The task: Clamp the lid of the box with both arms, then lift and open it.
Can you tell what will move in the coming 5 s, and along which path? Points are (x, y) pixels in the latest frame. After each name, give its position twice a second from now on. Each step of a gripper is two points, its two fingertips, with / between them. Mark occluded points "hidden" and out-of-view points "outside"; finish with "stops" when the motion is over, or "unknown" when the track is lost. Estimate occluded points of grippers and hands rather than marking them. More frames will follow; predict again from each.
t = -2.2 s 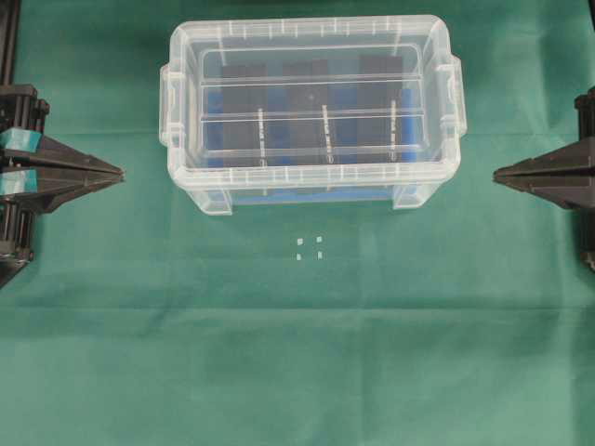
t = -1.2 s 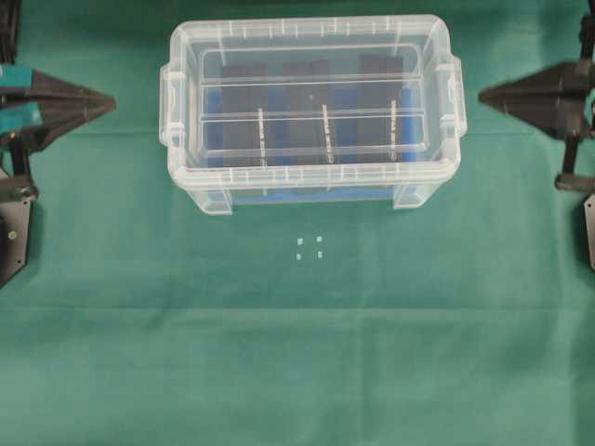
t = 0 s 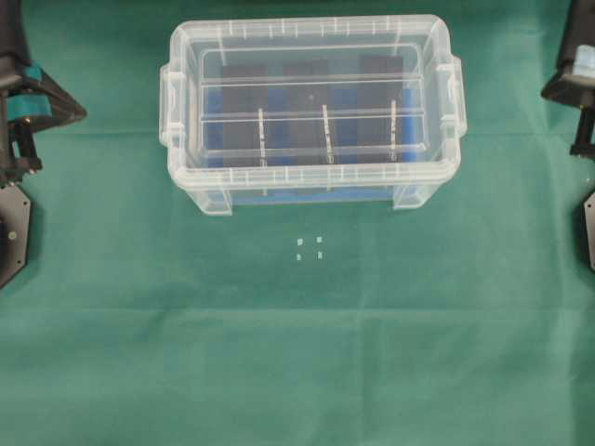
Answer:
robot's left gripper: (82, 112)/(82, 113) (84, 120)/(85, 121) (95, 140)/(95, 140) (102, 141)/(103, 142) (101, 148)/(101, 149) (107, 143)/(107, 144) (129, 135)/(129, 136) (166, 123)/(166, 123) stops
robot's right gripper: (550, 91)/(552, 88) (542, 97)/(544, 94) (513, 110)/(514, 107) (513, 111)/(513, 108) (513, 111)/(513, 109) (512, 112)/(513, 109) (499, 111)/(499, 108) (468, 103)/(468, 101) (460, 103)/(461, 100) stops

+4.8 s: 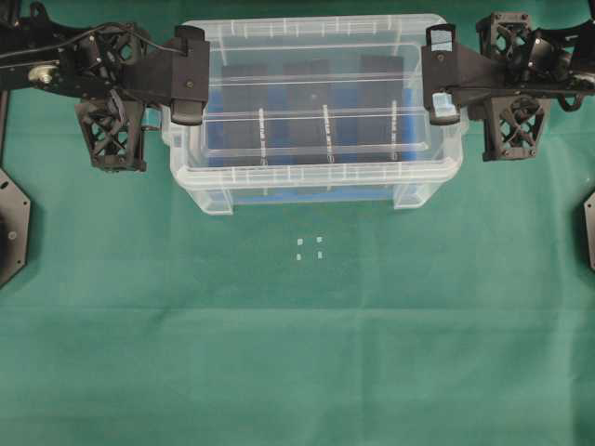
clear plastic lid: (315, 99) (314, 98) (315, 92) (317, 88) (318, 93) (315, 122) (315, 177) (312, 231) (307, 263) (304, 278) (305, 294)
robot's left gripper: (169, 122)/(169, 123) (171, 121)/(171, 122) (168, 120)/(168, 121) (163, 108)/(163, 109) (156, 114)/(156, 115) (153, 149)/(153, 150) (152, 201)/(152, 202) (144, 250)/(144, 251) (135, 284)/(135, 285) (134, 291)/(134, 292) (137, 308)/(137, 309)
robot's right gripper: (459, 104)/(459, 101) (456, 101)/(456, 98) (458, 95)/(459, 92) (470, 89)/(471, 86) (472, 87)/(473, 84) (474, 116)/(474, 113) (477, 171)/(478, 168) (476, 223)/(476, 220) (473, 259)/(474, 255) (472, 269)/(472, 266) (472, 289)/(472, 286)

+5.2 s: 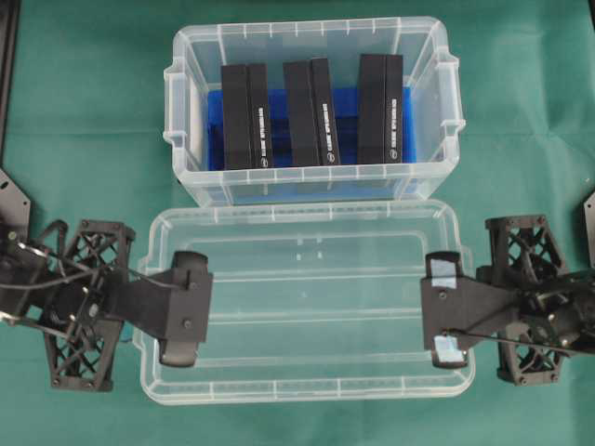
clear plastic lid: (306, 301) (306, 310) (304, 314) (310, 317) stops
robot's left gripper: (139, 314)/(139, 315) (147, 328)/(147, 329) (155, 325)/(155, 326) (164, 325)/(164, 326) (156, 324)/(156, 325) (121, 324)/(121, 325) (125, 330)/(125, 331) (80, 340)/(80, 341) (79, 356)/(79, 357) (136, 281)/(136, 282) (168, 122)/(168, 123)
robot's right gripper: (468, 294)/(468, 291) (456, 304)/(457, 301) (449, 307)/(449, 305) (443, 308)/(444, 305) (450, 306)/(451, 303) (492, 302)/(492, 299) (486, 305)/(486, 302) (506, 312)/(506, 309) (516, 322)/(516, 318) (493, 218)/(493, 213) (468, 49)/(469, 45)

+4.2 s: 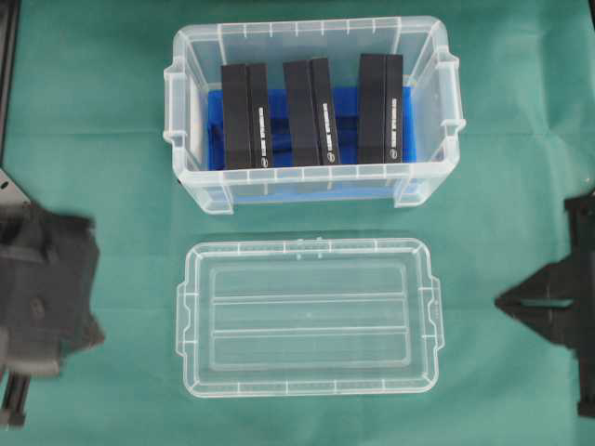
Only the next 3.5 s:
robot's left gripper: (97, 338)/(96, 339) (166, 205)/(166, 206) (174, 98)/(174, 100) (179, 108)/(179, 109) (178, 100)/(179, 101) (181, 155)/(181, 156) (181, 171)/(181, 172) (181, 171)/(181, 172)
robot's right gripper: (503, 302)/(503, 298) (486, 122)/(487, 118) (458, 38)/(459, 35) (452, 60)/(453, 57) (450, 61)/(452, 58) (435, 109)/(436, 106) (433, 133)/(433, 130) (432, 136)/(433, 133)

